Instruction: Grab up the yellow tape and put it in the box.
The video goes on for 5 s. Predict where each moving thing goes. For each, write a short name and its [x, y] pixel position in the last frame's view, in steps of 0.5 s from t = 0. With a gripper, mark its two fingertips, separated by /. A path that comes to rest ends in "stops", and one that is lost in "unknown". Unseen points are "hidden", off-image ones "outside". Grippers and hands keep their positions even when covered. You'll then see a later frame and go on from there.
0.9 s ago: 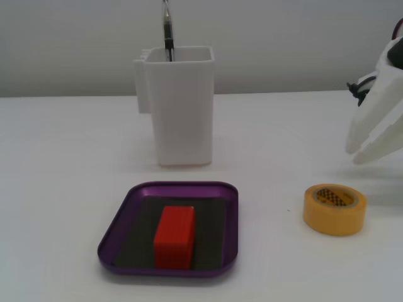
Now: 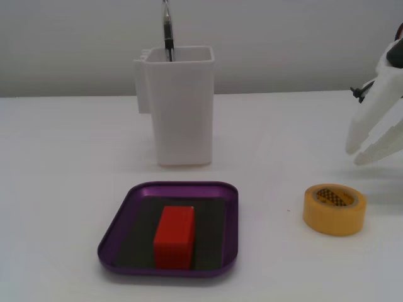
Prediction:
yellow tape roll: [334, 209] [334, 209] [334, 209] [334, 209] [335, 209] [341, 206] [354, 199] [339, 168] [280, 101] [228, 148] [204, 159]
white robot gripper: [349, 153]/[357, 163] [348, 152]/[356, 163] [330, 151]/[355, 162] [320, 161]/[365, 171] [331, 185]/[384, 194] [345, 197]/[390, 203] [361, 196]/[390, 201] [346, 169]/[365, 180] [287, 101]/[301, 131] [237, 150]/[254, 171] [213, 161]/[229, 180]

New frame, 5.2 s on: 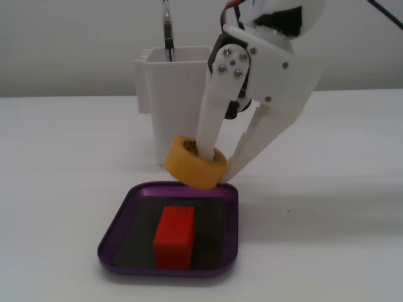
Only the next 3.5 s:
yellow tape roll: [196, 162] [191, 192] [190, 200] stops
white robot gripper: [205, 165]/[220, 183] [199, 186]/[222, 197] [179, 150]/[225, 167] [222, 60]/[279, 85] [295, 77]/[345, 105] [317, 122]/[355, 154] [322, 130]/[348, 158] [339, 143]/[351, 158]

